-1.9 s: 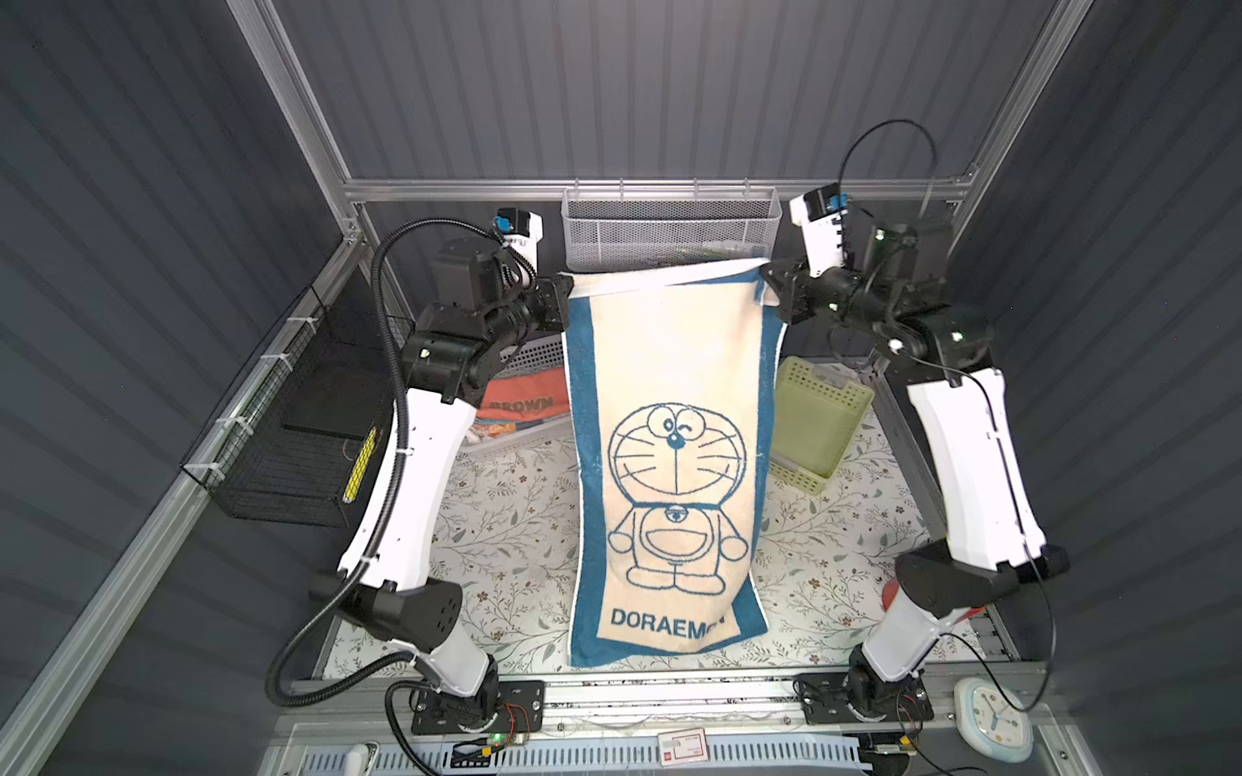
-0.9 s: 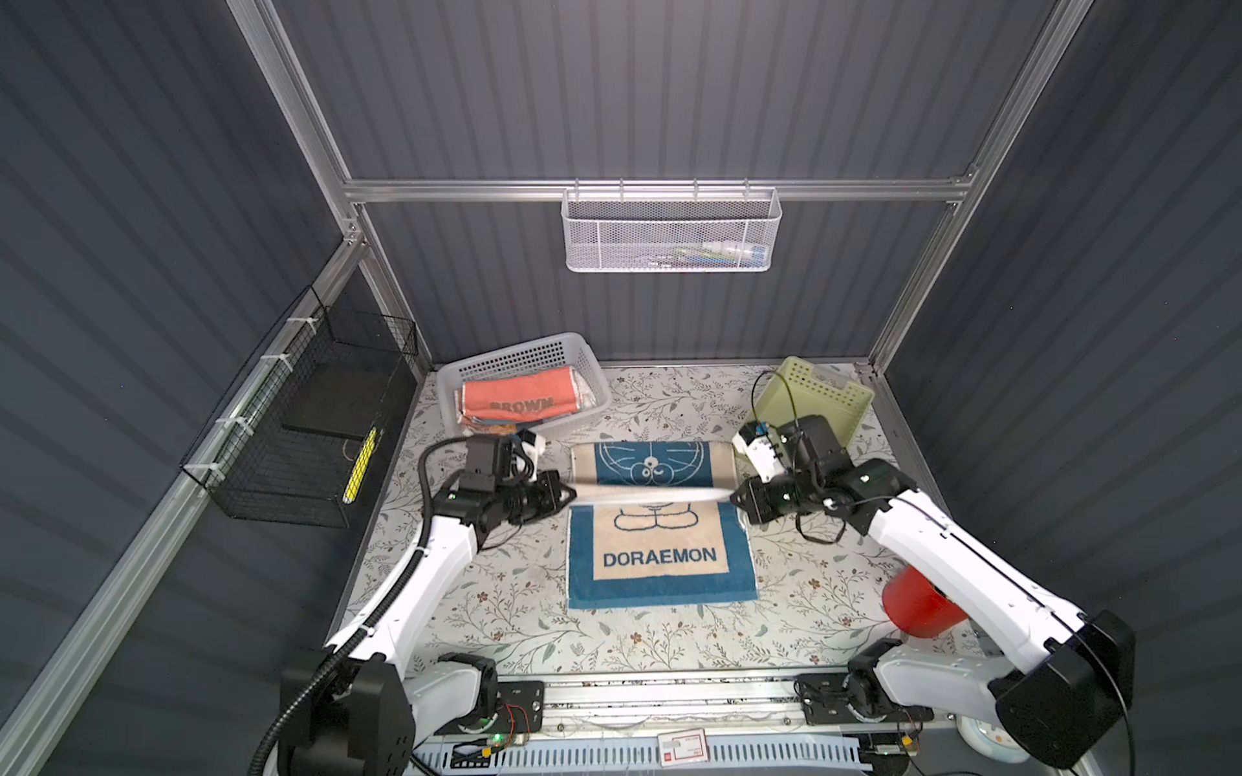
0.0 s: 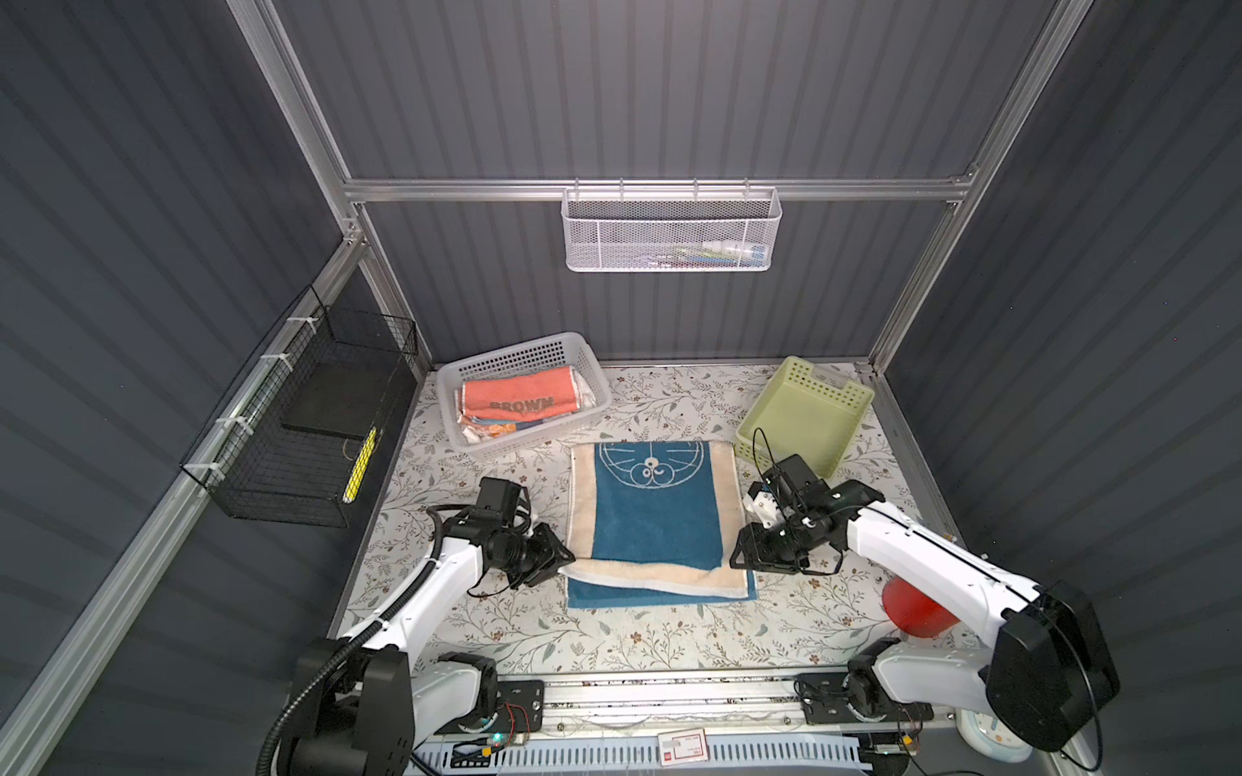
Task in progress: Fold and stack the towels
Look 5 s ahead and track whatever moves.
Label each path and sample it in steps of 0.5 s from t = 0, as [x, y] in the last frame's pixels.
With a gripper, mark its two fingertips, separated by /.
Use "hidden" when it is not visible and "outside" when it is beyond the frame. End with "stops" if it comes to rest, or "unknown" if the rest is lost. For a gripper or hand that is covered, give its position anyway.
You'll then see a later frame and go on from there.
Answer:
robot's left gripper: [561, 569]/[573, 559] [562, 578]/[575, 566] [570, 580]/[580, 572] [575, 578]/[576, 578] [566, 593]/[576, 586] [565, 568]/[576, 560] [582, 597]/[593, 592] [564, 561]/[590, 555] [562, 476]/[588, 470] [567, 472]/[588, 467] [583, 470]/[584, 470]
robot's right gripper: [732, 565]/[755, 568] [734, 587]/[753, 593] [736, 591]/[747, 595] [746, 582]/[747, 582] [764, 589]/[775, 591] [739, 571]/[756, 573] [724, 610]/[738, 610] [714, 553]/[733, 553] [709, 477]/[730, 476] [719, 470]/[743, 470] [713, 468]/[723, 468]

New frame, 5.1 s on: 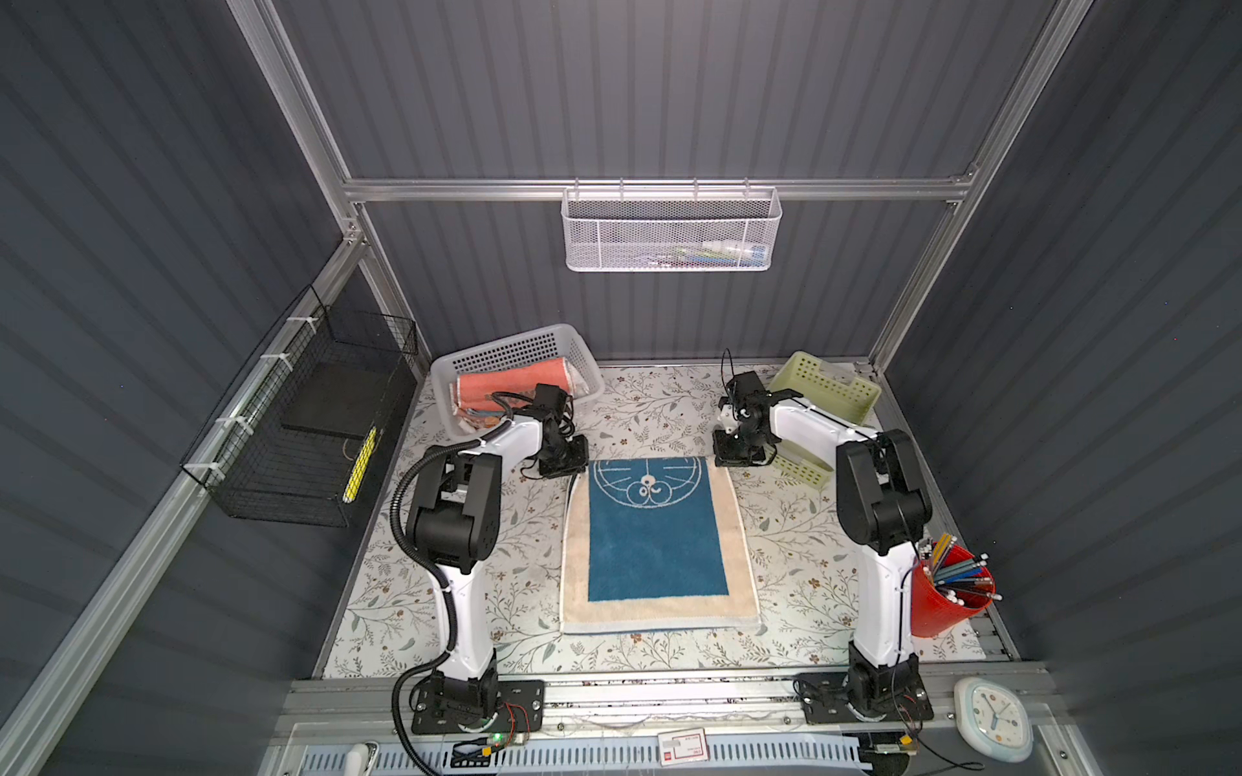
blue and cream Doraemon towel: [656, 547] [658, 535] [658, 555] [658, 556] [658, 555] [646, 524] [646, 545] stops
robot's left gripper: [583, 469]/[583, 469] [581, 456]/[581, 456] [554, 530]/[576, 524] [555, 553]/[577, 542] [571, 518]/[571, 518] [562, 450]/[562, 450] [557, 531]/[557, 531] [558, 564]/[558, 563] [535, 571]/[556, 556] [548, 389]/[565, 383] [556, 419]/[570, 414]
robot's right gripper: [714, 465]/[721, 465] [724, 458]/[725, 458] [738, 543]/[761, 543] [728, 548]/[751, 553] [723, 528]/[724, 528] [720, 449]/[721, 449] [733, 526]/[735, 527] [732, 562]/[735, 563] [734, 564]/[758, 569] [703, 539]/[725, 539] [700, 569]/[720, 568]

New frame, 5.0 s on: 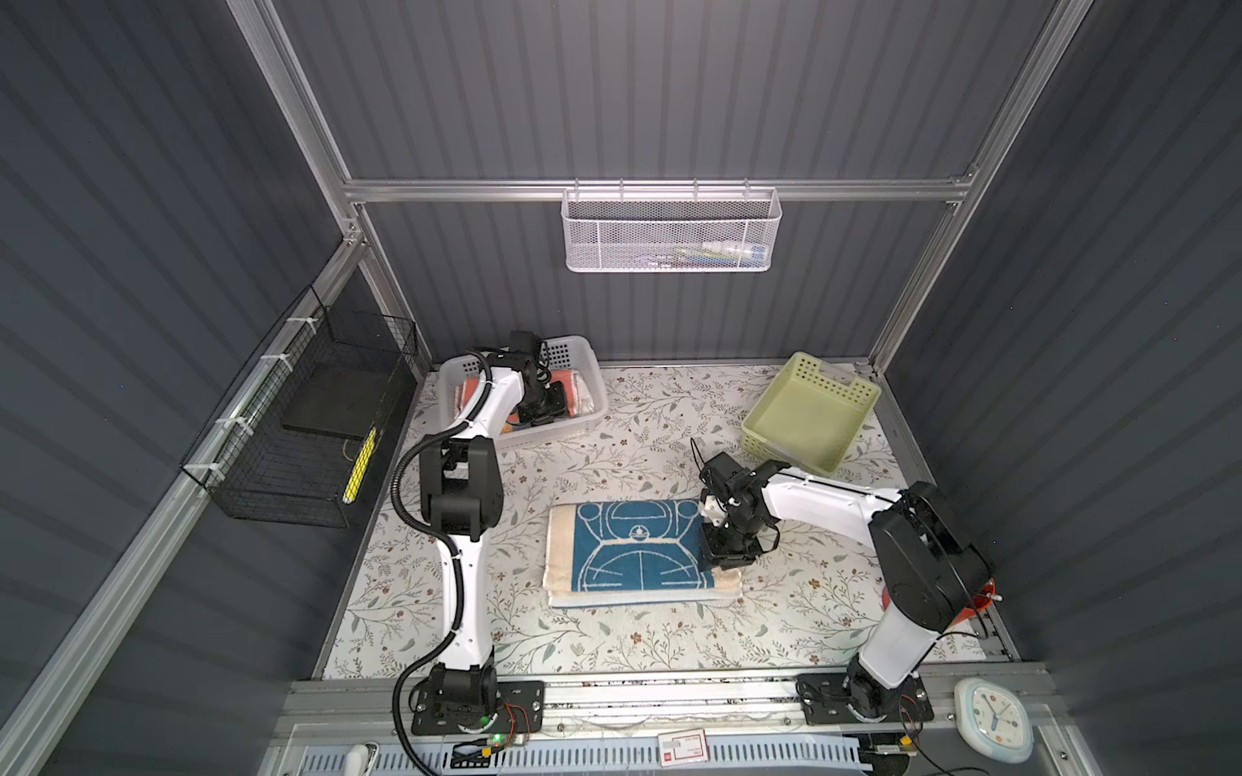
blue and cream Doraemon towel: [642, 553] [646, 555] [648, 555] [650, 555] [659, 538] [651, 439] [605, 408] [560, 402] [547, 405] [534, 408] [526, 409]
robot's left gripper: [556, 419]/[570, 414] [554, 444]/[576, 436] [541, 539]/[570, 529] [564, 569]/[587, 555] [591, 533]/[592, 532] [630, 397]/[631, 396] [529, 350]/[530, 350] [494, 403]/[495, 402] [473, 405]/[474, 405] [453, 401]/[464, 401] [439, 377]/[470, 376]
robot's right gripper: [700, 569]/[720, 568] [711, 582]/[730, 581] [713, 581]/[734, 580] [714, 581]/[735, 580] [721, 566]/[746, 564] [732, 543]/[758, 541] [726, 537]/[750, 536] [678, 488]/[700, 490] [615, 448]/[632, 454] [619, 451]/[638, 457] [653, 436]/[678, 438]

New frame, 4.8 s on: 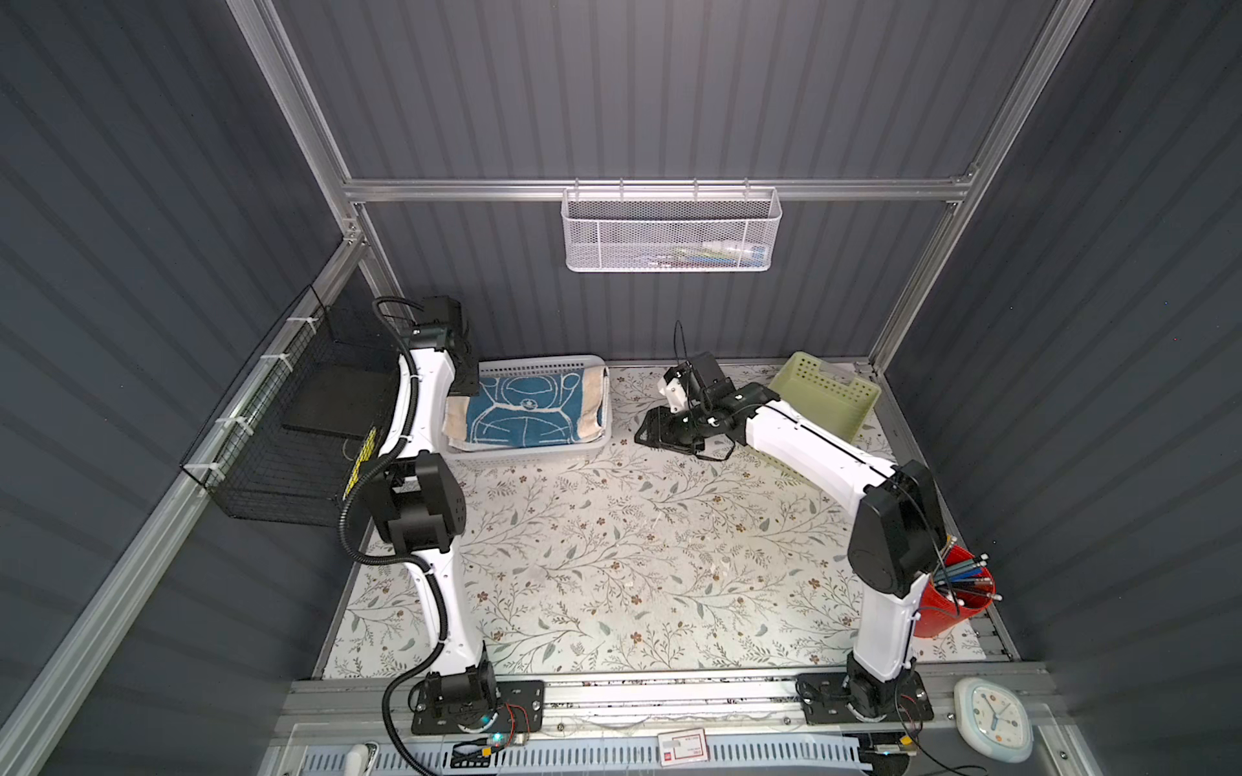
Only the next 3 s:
robot's left gripper: [438, 389]/[467, 389] [442, 374]/[491, 372] [454, 458]/[505, 457] [445, 500]/[494, 488] [452, 499]/[498, 485] [468, 480]/[512, 471] [489, 472]/[532, 469]
robot's right gripper: [635, 440]/[657, 444] [700, 438]/[733, 435] [784, 469]/[837, 469] [805, 492]/[858, 495] [822, 472]/[873, 480] [815, 463]/[862, 471] [817, 455]/[864, 463]

